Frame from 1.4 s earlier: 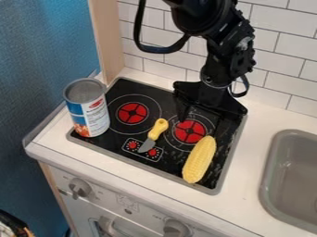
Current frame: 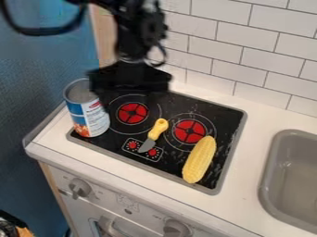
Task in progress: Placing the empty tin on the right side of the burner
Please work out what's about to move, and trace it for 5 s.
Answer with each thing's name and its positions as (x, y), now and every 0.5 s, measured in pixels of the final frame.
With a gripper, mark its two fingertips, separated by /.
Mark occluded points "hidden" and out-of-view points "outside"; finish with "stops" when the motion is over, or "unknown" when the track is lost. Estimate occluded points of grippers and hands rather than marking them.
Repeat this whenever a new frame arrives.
blue and white tin can: (88, 108) (88, 108) (88, 108) (88, 108) (88, 108) (90, 107) (119, 100) (142, 90) (176, 96) (212, 107) (223, 112)
black robot gripper: (107, 112)/(155, 108) (61, 125)/(100, 109) (31, 131)/(59, 109) (23, 128)/(40, 106) (34, 125)/(39, 103) (63, 126)/(61, 103) (100, 117)/(97, 95) (122, 104)/(121, 83) (152, 107)/(154, 87) (183, 115)/(190, 94) (186, 125)/(199, 102)

